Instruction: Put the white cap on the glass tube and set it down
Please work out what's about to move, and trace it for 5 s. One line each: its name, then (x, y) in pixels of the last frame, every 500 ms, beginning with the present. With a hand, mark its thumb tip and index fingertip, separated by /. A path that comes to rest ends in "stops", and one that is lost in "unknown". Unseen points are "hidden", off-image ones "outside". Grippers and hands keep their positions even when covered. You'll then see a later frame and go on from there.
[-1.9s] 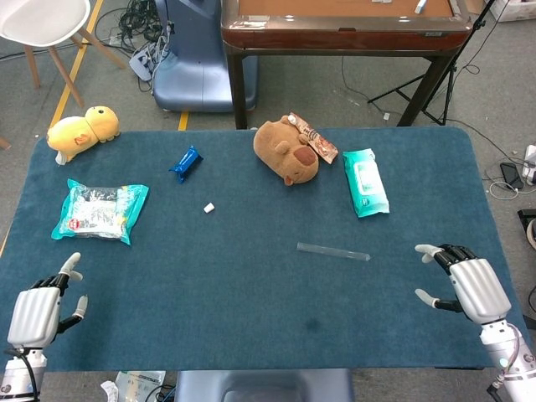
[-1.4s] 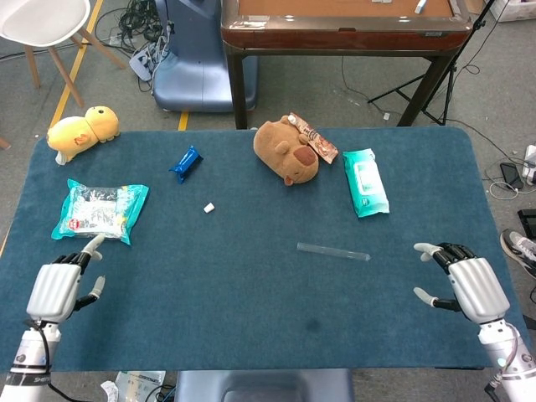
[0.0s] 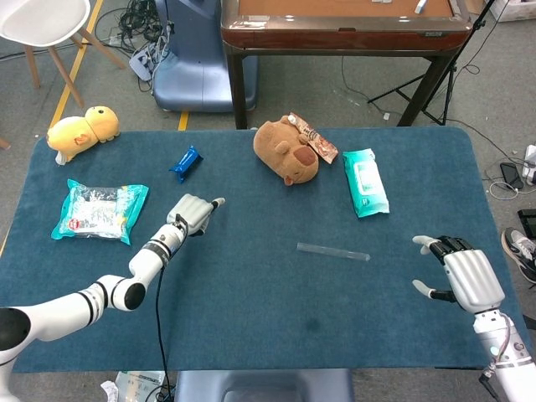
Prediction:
left robot hand: (207, 219)/(224, 200) (206, 219)/(219, 199) (202, 219)/(214, 203) (194, 223)/(206, 210) (191, 225)/(204, 211) (200, 218)/(208, 202) (204, 216)/(210, 199) (204, 215)/(208, 202) (204, 214)/(206, 205) stops

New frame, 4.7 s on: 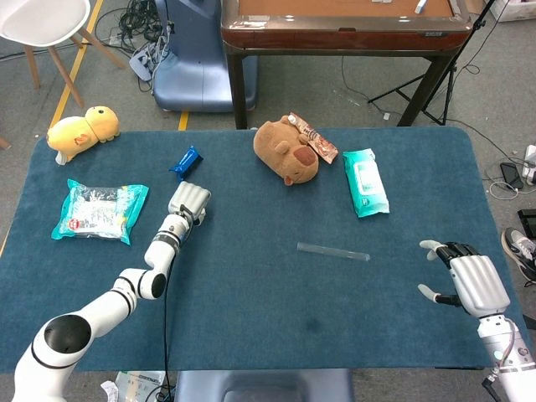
small white cap: (203, 212) (203, 212) (204, 215) (196, 236) (192, 247) (193, 254) (194, 255) (193, 256) (190, 249) (187, 230) (192, 222)
clear glass tube: (333, 251) (333, 251) (333, 251) (333, 251) (333, 251) (333, 251) (333, 251) (333, 252) (327, 249) (308, 237) (286, 235)
left robot hand: (204, 213)/(204, 206) (204, 213)/(205, 207) (205, 218)/(205, 210) (196, 240)/(197, 232) (192, 252)/(193, 243) (192, 258)/(194, 249) (193, 260)/(195, 251) (192, 261)/(194, 252) (189, 254)/(189, 245) (185, 235)/(185, 225) (190, 227)/(191, 217)
right robot hand: (420, 286)/(420, 244) (418, 285)/(420, 243) (408, 280)/(407, 242) (377, 267)/(375, 245) (354, 259)/(354, 245) (337, 257)/(339, 244) (327, 255)/(329, 244) (324, 255)/(326, 247) (317, 251)/(319, 243) (296, 238)/(297, 227) (273, 236)/(275, 225)

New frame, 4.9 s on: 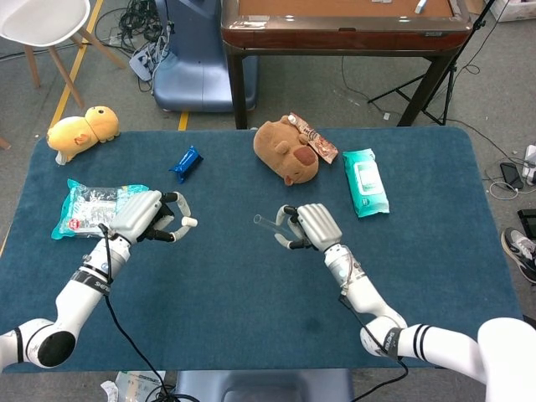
small white cap: (189, 222) (204, 223) (216, 224) (224, 228) (225, 227) (225, 227) (224, 226) (236, 228) (256, 236) (268, 240) (275, 242)
clear glass tube: (290, 234) (273, 238) (264, 239) (263, 240) (262, 239) (261, 239) (262, 238) (277, 236) (297, 239) (308, 243) (313, 246)
left robot hand: (187, 227)/(188, 217) (202, 228)/(203, 218) (214, 229)/(214, 219) (222, 233)/(223, 222) (223, 232)/(224, 221) (224, 232)/(224, 221) (223, 233)/(228, 214) (207, 231)/(215, 200) (188, 232)/(195, 193) (181, 238)/(189, 197) (181, 243)/(189, 202)
right robot hand: (276, 235)/(278, 224) (259, 240)/(261, 229) (250, 240)/(252, 229) (250, 242)/(250, 231) (248, 241)/(249, 231) (247, 241)/(248, 230) (248, 240)/(249, 229) (263, 240)/(264, 229) (286, 244)/(286, 234) (298, 247)/(298, 238) (303, 250)/(302, 239)

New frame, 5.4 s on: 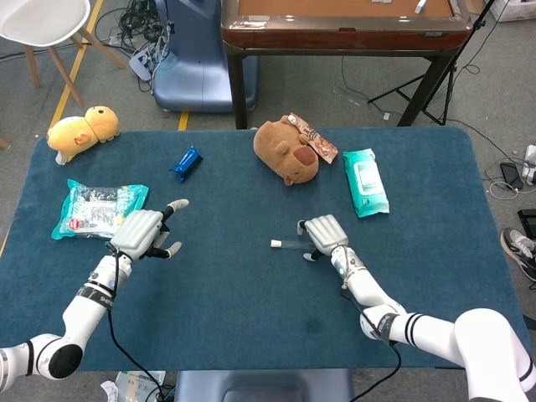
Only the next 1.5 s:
left robot hand: (180, 244)/(188, 203) (153, 237)/(158, 197) (106, 247)/(105, 209) (79, 265)/(72, 227)
right robot hand: (305, 255)/(300, 234) (332, 238)/(329, 213) (395, 237)/(395, 211) (432, 257)/(434, 232)

